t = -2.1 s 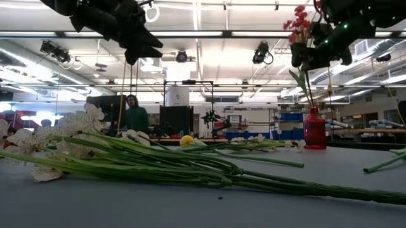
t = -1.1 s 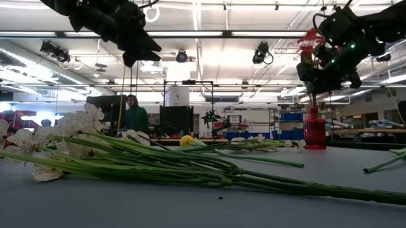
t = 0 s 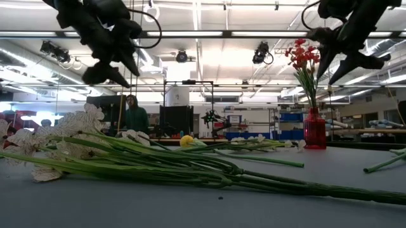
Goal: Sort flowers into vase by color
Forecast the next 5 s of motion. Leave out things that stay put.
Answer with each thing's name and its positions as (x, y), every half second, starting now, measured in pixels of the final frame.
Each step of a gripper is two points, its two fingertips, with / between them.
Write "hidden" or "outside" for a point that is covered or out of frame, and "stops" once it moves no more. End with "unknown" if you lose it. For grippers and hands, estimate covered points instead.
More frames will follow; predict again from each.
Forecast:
dark tulip: hidden hidden hidden hidden hidden hidden hidden (218, 16) (226, 19) (235, 23) (235, 22)
robot's left gripper: (127, 87)/(137, 76) (90, 95)/(103, 90) (64, 107)/(79, 106) (17, 135)/(36, 138) (15, 153)/(32, 155) (37, 150)/(37, 151) (157, 87)/(157, 87) (216, 21)/(216, 21) (234, 17)/(234, 16) (236, 19)/(236, 18) (236, 20)/(236, 18)
robot's right gripper: (317, 78)/(329, 84) (316, 75)/(326, 82) (307, 88)/(317, 98) (305, 87)/(315, 97) (306, 86)/(316, 97) (306, 86)/(315, 96) (280, 54)/(284, 67) (246, 17)/(246, 36) (230, 20)/(231, 39) (229, 18)/(230, 30) (230, 27)/(230, 28)

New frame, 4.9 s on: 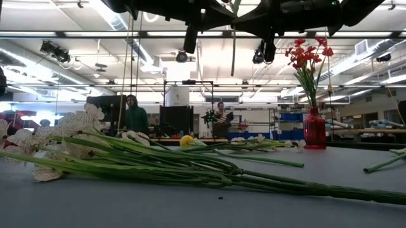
dark tulip: (235, 22) (241, 27) (263, 26) (285, 26) (307, 30) (335, 33) (334, 40) (333, 46) (329, 54) (322, 64) (320, 78)
robot's left gripper: (236, 20)/(236, 18) (225, 14)/(228, 3) (172, 3)/outside outside stops
robot's right gripper: (230, 26)/(230, 27) (235, 38)/(235, 38) (262, 19)/(262, 19) (279, 22)/(279, 22) (301, 30)/(301, 30) (339, 35)/(339, 35) (338, 46)/(338, 46) (333, 54)/(333, 54) (324, 60)/(324, 60) (318, 70)/(319, 70) (313, 78)/(318, 78)

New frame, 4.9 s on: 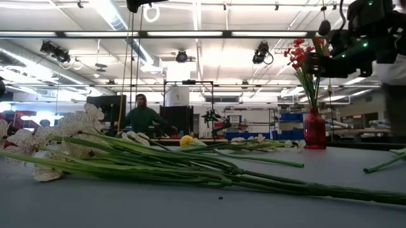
dark tulip: (320, 73) (321, 87) stops
robot's left gripper: outside outside outside outside outside (120, 50)/(130, 35) (69, 64)/(86, 54) outside outside outside outside
robot's right gripper: (314, 76)/(318, 76) (309, 76)/(318, 77) (324, 83)/(333, 86) (325, 70)/(333, 80) (296, 65)/(306, 77) (253, 64)/(265, 81) (274, 71)/(287, 89) (352, 71)/(359, 95) (376, 72)/(379, 97) (402, 69)/(402, 96) outside

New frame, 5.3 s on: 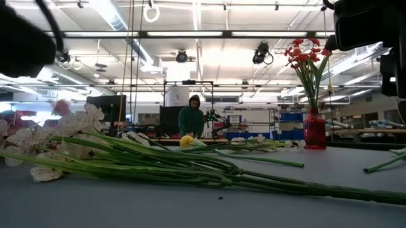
tall pinkish-red flower bunch: (29, 129) (31, 123) (34, 117) (37, 110) (96, 62) (163, 13) (200, 2) (223, 1) (230, 1) (235, 2) (239, 2)
robot's left gripper: outside outside outside outside (44, 76)/(45, 75) outside outside outside outside outside outside
robot's right gripper: outside outside outside outside (344, 55)/(350, 81) (263, 1)/(266, 25) outside/(238, 6) outside/(227, 7) outside/(226, 2) (225, 12)/(225, 13) (241, 15)/(241, 16)

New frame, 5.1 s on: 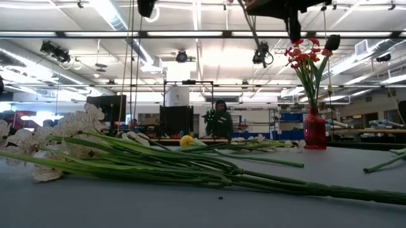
tall pinkish-red flower bunch: (240, 2) (264, 2) (293, 6) (313, 8) (317, 4) (321, 2) (324, 2) (329, 2) (336, 5) (329, 13) (316, 20)
robot's left gripper: outside (166, 7)/outside (145, 34)/(148, 19) (144, 36)/(146, 23) (144, 36)/(146, 23) (146, 32)/(148, 17) stops
robot's right gripper: (246, 13)/(246, 14) (268, 11)/(268, 12) (297, 17)/(298, 17) (313, 23)/(314, 24) outside outside outside outside (333, 11)/(333, 11) (327, 30)/(327, 30) (314, 40)/(314, 40)

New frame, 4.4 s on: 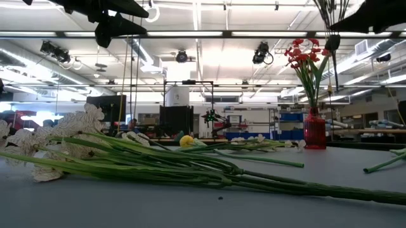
tall pinkish-red flower bunch: (332, 11) (319, 18) (306, 25) (300, 24) (299, 22) (298, 19) (299, 23) (297, 30) (292, 39) (292, 48) (293, 58)
robot's right gripper: (329, 29)/(330, 29) (318, 38)/(318, 39) (302, 47)/(302, 47) (297, 45)/(297, 45) (296, 42)/(296, 43) (297, 40)/(297, 40) (299, 51)/(299, 51) (300, 49)/(300, 49) (297, 52)/(297, 52) (292, 57)/(293, 57) (295, 65)/(295, 65)

